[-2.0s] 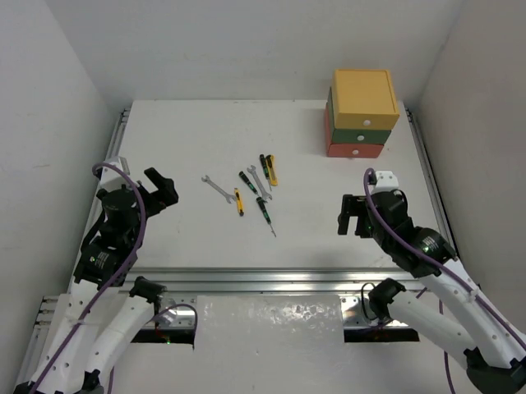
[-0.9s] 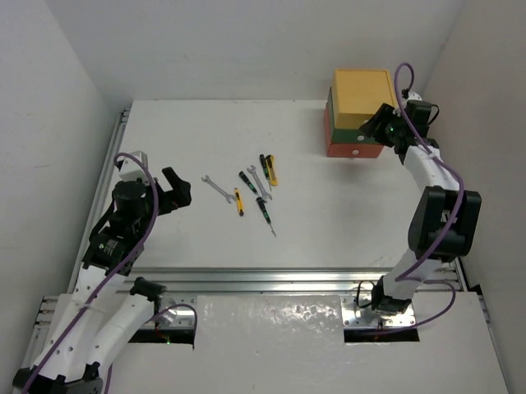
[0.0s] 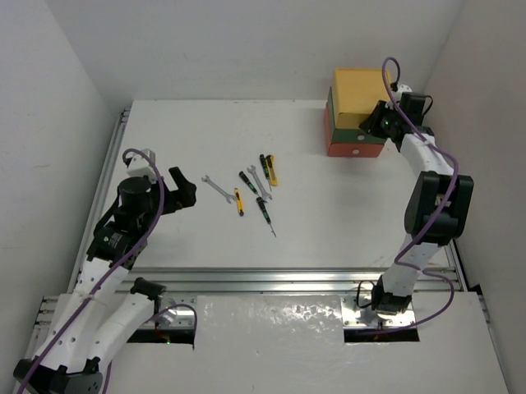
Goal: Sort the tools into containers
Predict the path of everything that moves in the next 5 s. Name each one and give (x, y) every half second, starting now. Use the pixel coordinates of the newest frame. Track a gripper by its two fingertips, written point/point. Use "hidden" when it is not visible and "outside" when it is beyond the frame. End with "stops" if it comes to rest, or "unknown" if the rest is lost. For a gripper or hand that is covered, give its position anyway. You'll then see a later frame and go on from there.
yellow drawer: (366, 121) (368, 130) (369, 133) stops
small yellow utility knife: (239, 202) (239, 202) (239, 202) (239, 202) (239, 202) (239, 201) (265, 154) (364, 124) (363, 129) (355, 134) (355, 134)
robot's right gripper: (362, 126)/(366, 127) (364, 144)/(368, 145) (344, 141)/(369, 147) (270, 187)/(285, 183) (238, 203)/(248, 199) (239, 202)/(240, 202) (261, 165)/(263, 164) (385, 110)/(386, 112) (364, 115)/(372, 126) (287, 109)/(307, 111) (267, 172)/(278, 168)

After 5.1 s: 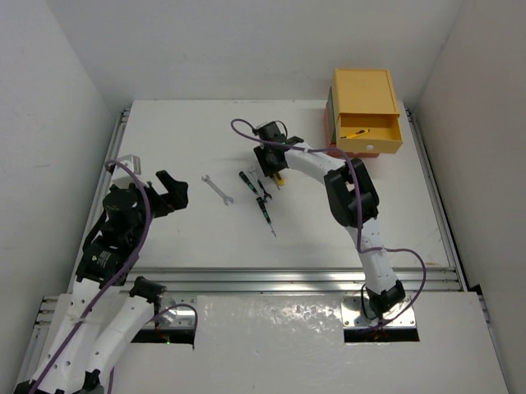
large yellow utility knife: (275, 171) (275, 171) (275, 171) (275, 171) (278, 170) (278, 171) (307, 119) (352, 124) (357, 133) stops
robot's right gripper: (268, 171)/(277, 167) (271, 172)/(282, 168) (282, 164)/(291, 162) (277, 171)/(287, 168) (273, 170)/(282, 167) (279, 170)/(279, 170) (295, 129)/(297, 129) (365, 112)/(367, 114) (363, 113)/(374, 128) (368, 149)/(368, 149) (364, 147)/(365, 147)

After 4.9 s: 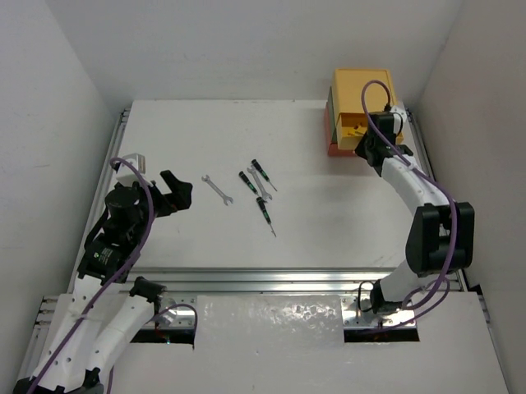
yellow drawer: (369, 131) (367, 121) stops
green and black screwdriver: (265, 215) (265, 215) (265, 215) (265, 215) (265, 215) (265, 215) (265, 215) (265, 215) (265, 215) (265, 215) (275, 207)
robot's right gripper: (364, 148)/(365, 148) (364, 122)/(366, 123) (358, 137)/(367, 140) (348, 150)/(360, 150) (356, 142)/(368, 142) (359, 137)/(364, 137) (362, 154)/(366, 154) (339, 151)/(361, 153) (263, 179)/(275, 175) (263, 210)/(267, 208) (263, 195)/(263, 195)

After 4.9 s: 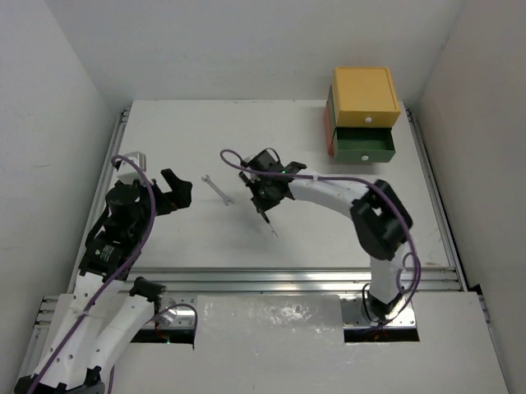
green and black screwdriver: (265, 216) (361, 140) hidden hidden hidden hidden hidden hidden hidden hidden hidden
green and black screwdriver: hidden (263, 174) (263, 174) (263, 174) (263, 174) (264, 174) (319, 143) (372, 139) hidden hidden hidden
robot's left gripper: (161, 190)/(190, 184) (161, 189)/(189, 183) (162, 190)/(190, 184) (161, 190)/(190, 183) (161, 190)/(190, 183) (162, 190)/(190, 184) (162, 189)/(191, 184) (162, 189)/(190, 184) (162, 190)/(190, 184) (149, 189)/(179, 180) (153, 190)/(182, 181)
robot's right gripper: (261, 208)/(261, 208) (371, 129)/(372, 130) (377, 126)/(383, 140) (269, 115)/(283, 115) (253, 169)/(261, 164) (261, 172)/(263, 171) (329, 132)/(330, 132) (377, 136)/(378, 139) (328, 113)/(340, 122) (239, 187)/(247, 181) (241, 186)/(248, 180)

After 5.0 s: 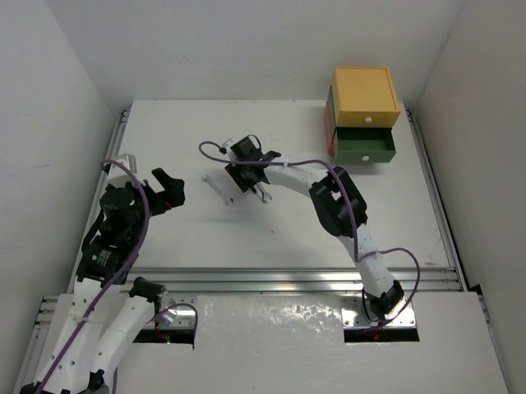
green drawer: (364, 145) (364, 145) (364, 145) (364, 145) (364, 145) (364, 145) (362, 138) (362, 135) stops
green and black screwdriver: (251, 185) (262, 175) (319, 136) (367, 142) (363, 144) (363, 144) hidden hidden hidden hidden hidden
robot's left gripper: (153, 190)/(182, 181) (154, 190)/(183, 182) (154, 189)/(183, 181) (156, 190)/(185, 182) (156, 189)/(185, 182) (158, 189)/(186, 182) (160, 190)/(188, 182) (162, 190)/(190, 183) stops
robot's right gripper: (241, 186)/(248, 180) (244, 189)/(245, 188) (354, 120)/(355, 121) (373, 127)/(380, 141) (369, 159)/(373, 164) (362, 161)/(362, 161) (361, 144)/(361, 144) (356, 140)/(357, 141) (353, 156)/(360, 158) stops

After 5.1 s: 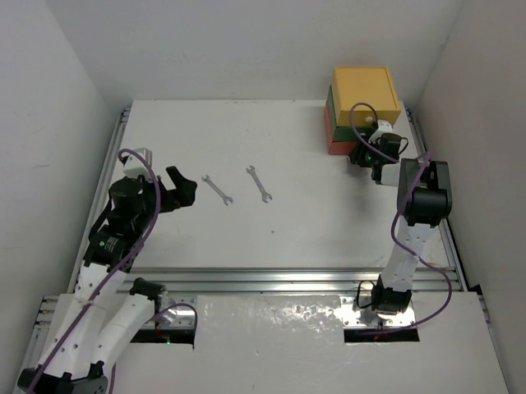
red drawer: (356, 148) (357, 147) (357, 147) (357, 146) (358, 148) (360, 157) stops
robot's right gripper: (350, 153)/(359, 154) (352, 150)/(358, 150) (352, 149)/(358, 150) (354, 146)/(359, 147) (355, 151)/(358, 151) (359, 166)/(362, 167) (348, 165)/(369, 167) (260, 156)/(278, 150) (255, 181)/(265, 175) (257, 184)/(265, 180) (264, 188)/(264, 188)

